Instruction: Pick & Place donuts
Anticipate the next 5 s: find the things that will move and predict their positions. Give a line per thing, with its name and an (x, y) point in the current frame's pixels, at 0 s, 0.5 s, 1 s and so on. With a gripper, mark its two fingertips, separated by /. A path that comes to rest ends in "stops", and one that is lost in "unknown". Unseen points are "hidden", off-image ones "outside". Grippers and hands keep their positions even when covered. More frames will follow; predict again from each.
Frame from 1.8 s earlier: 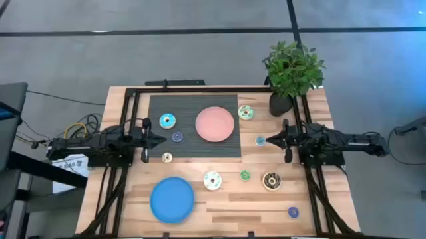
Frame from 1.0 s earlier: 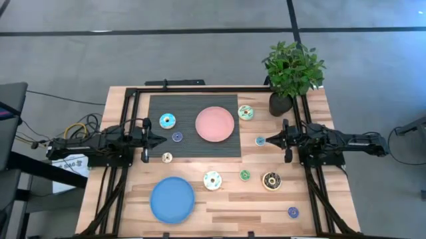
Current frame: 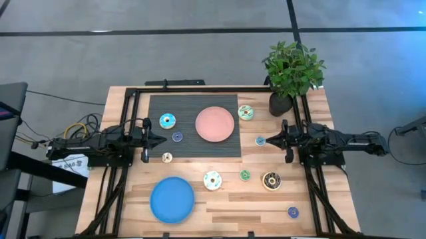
robot's right gripper: (265, 141)/(265, 141) (266, 139)/(266, 139) (262, 154)/(262, 154) (269, 160)/(269, 160) (272, 163)/(274, 160) (275, 171)/(282, 162) (276, 178)/(282, 170) (274, 179)/(280, 171) stops

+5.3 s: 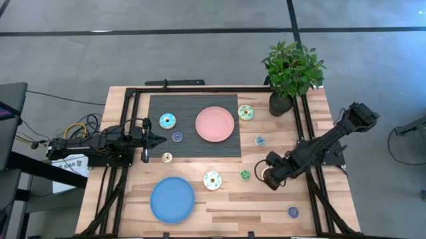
chocolate sprinkled donut: (270, 175) (251, 161) (219, 127) (213, 119) stops
robot's right gripper: (273, 174)/(276, 170) (251, 160)/(255, 157) (219, 126)/(223, 122) (214, 118)/(218, 116) (215, 114)/(220, 112) (214, 114)/(221, 110) (214, 111)/(221, 108) (217, 117)/(218, 116) (226, 131)/(226, 131) (226, 148)/(226, 148) (233, 160)/(233, 160)

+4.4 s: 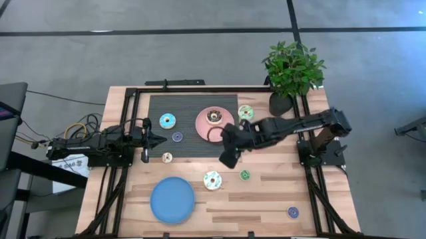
robot's left gripper: (167, 140)/(167, 140) (164, 138)/(164, 138) (174, 135)/(174, 135) (192, 130)/(192, 130) (194, 131)/(196, 133) (175, 129)/(184, 139) (163, 138)/(175, 148) (163, 152)/(175, 160) (162, 153)/(174, 162) (164, 155)/(173, 162) (165, 156)/(172, 162)
robot's right gripper: (226, 145)/(226, 145) (231, 159)/(231, 159) (244, 154)/(244, 154) (265, 148)/(265, 148) (267, 144)/(267, 144) stops

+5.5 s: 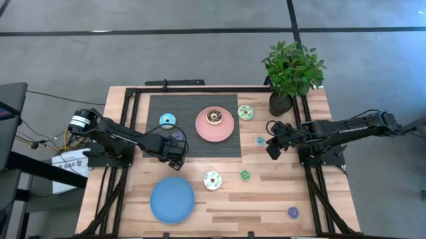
small cream donut: (167, 157) hidden hidden hidden hidden hidden (162, 199) stops
robot's left gripper: (166, 156)/(173, 161) (171, 172)/(180, 175) (160, 200)/(170, 201) (154, 200)/(164, 202) (154, 195)/(165, 198) (150, 191)/(164, 195) (174, 171)/(184, 179) (192, 166)/(193, 166) (178, 156)/(178, 156) (166, 150)/(166, 150) (164, 149)/(164, 149)
robot's right gripper: (267, 143)/(267, 143) (267, 143)/(267, 143) (267, 143)/(267, 143) (267, 143)/(267, 143) (267, 143)/(267, 143) (267, 143)/(267, 143) (263, 142)/(263, 142) (263, 143)/(263, 143) (253, 134)/(253, 134) (237, 128)/(240, 126) (240, 116)/(249, 114)

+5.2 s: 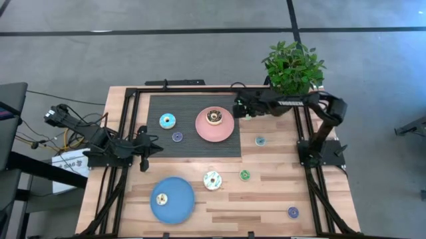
mint green striped donut: (246, 112) (246, 112) (246, 112) (246, 112) (246, 112) (246, 113) (245, 114) (243, 112) (237, 112) (228, 116) (223, 120)
robot's right gripper: (243, 114)/(253, 113) (245, 113)/(253, 113) (246, 110)/(254, 110) (248, 112)/(255, 112) (247, 113)/(253, 113) (246, 113)/(253, 113) (245, 115)/(251, 115) (245, 114)/(250, 114) (238, 106)/(243, 105) (225, 119)/(229, 117) (225, 121)/(230, 118)

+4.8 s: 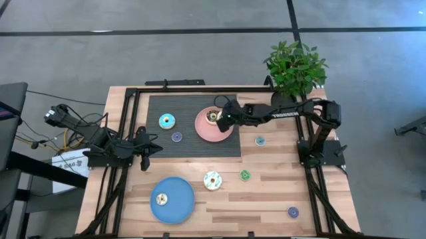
robot's left gripper: (163, 148)/(163, 148) (163, 148)/(163, 148) (163, 148)/(163, 148) (163, 148)/(163, 148) (165, 137)/(166, 138) (171, 128)/(178, 137) (177, 130)/(189, 134) (171, 136)/(185, 137) stops
robot's right gripper: (226, 118)/(230, 116) (223, 125)/(228, 121) (224, 123)/(230, 119) (225, 118)/(232, 113) (251, 133)/(251, 133) (266, 156)/(266, 156) stops

